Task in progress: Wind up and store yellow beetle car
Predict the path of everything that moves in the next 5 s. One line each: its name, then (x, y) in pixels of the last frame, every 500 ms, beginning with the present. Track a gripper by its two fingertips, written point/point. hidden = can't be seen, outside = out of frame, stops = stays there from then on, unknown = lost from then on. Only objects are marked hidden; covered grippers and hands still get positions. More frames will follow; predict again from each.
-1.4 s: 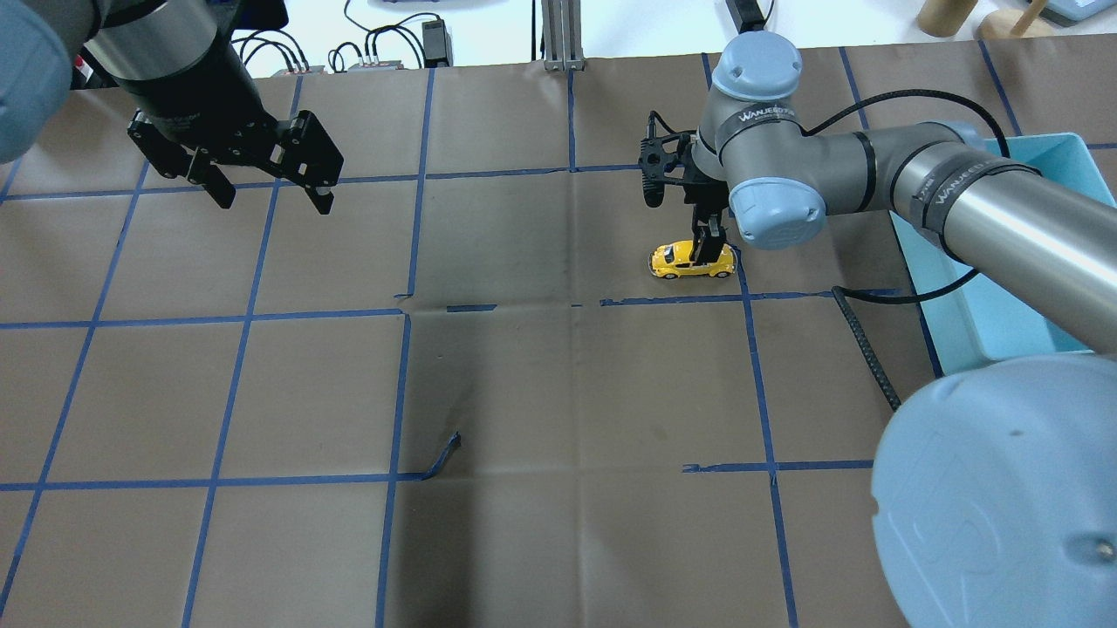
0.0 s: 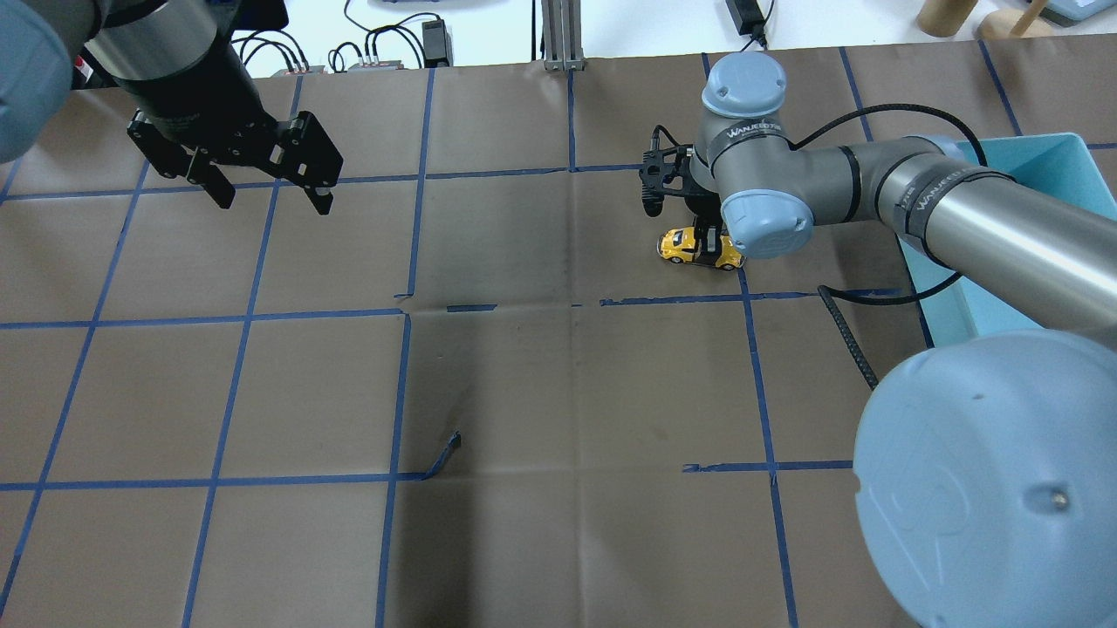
yellow beetle toy car: (700, 248) (740, 201) (808, 170) (944, 178) (1014, 197) (1030, 226) (1011, 268) (999, 293) (996, 297) (988, 300) (988, 300)
robot's right gripper: (702, 259)/(702, 225) (709, 216)/(712, 188) (801, 168)/(818, 141) (937, 172)/(965, 151) (1014, 184)/(1053, 175) (1022, 209)/(1061, 206) (1005, 259)/(1039, 254) (988, 286)/(1020, 281) (987, 286)/(1020, 281) (989, 268)/(1055, 257) (998, 212)/(1074, 199)

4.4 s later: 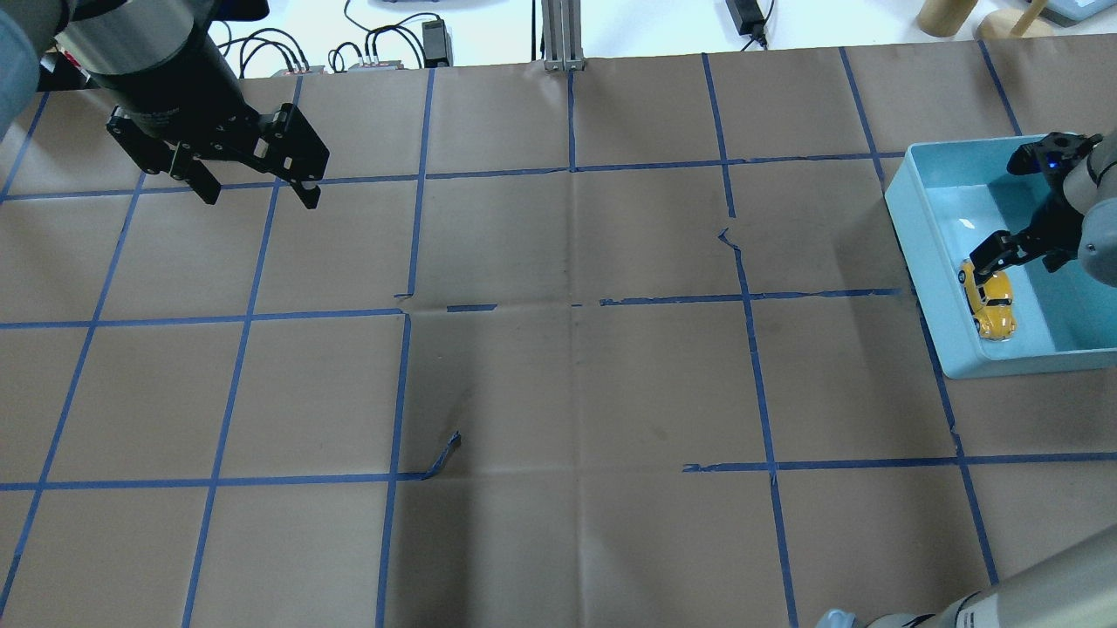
robot's right gripper: (986, 274)/(1045, 265) (1002, 223)/(1076, 210) (952, 183)/(1042, 176) (850, 185)/(947, 184) (825, 170)/(923, 171) (809, 172)/(904, 172) (790, 177)/(881, 176) (769, 178)/(859, 180) stops

